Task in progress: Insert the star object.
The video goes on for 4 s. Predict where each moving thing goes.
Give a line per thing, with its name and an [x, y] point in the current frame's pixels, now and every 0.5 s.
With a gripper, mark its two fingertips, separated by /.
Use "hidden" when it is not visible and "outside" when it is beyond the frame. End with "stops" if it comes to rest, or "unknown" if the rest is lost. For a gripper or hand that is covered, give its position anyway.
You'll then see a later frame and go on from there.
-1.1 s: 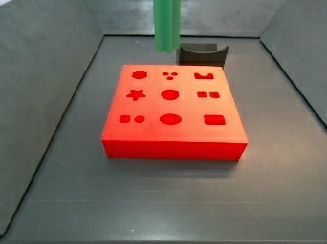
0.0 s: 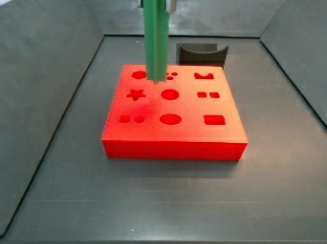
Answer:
green star peg: [156, 35] [152, 41] [137, 42] [132, 48] [130, 53] [132, 59] [134, 64] [134, 70] [133, 76]
gripper: [169, 10]/[145, 6] [163, 20]/[142, 15] [148, 23]/[127, 19] [141, 31]/[121, 26] [141, 37]/[121, 32] [142, 39]/[122, 34] [148, 48]/[129, 43] [143, 61]/[125, 55] [142, 65]/[124, 58]

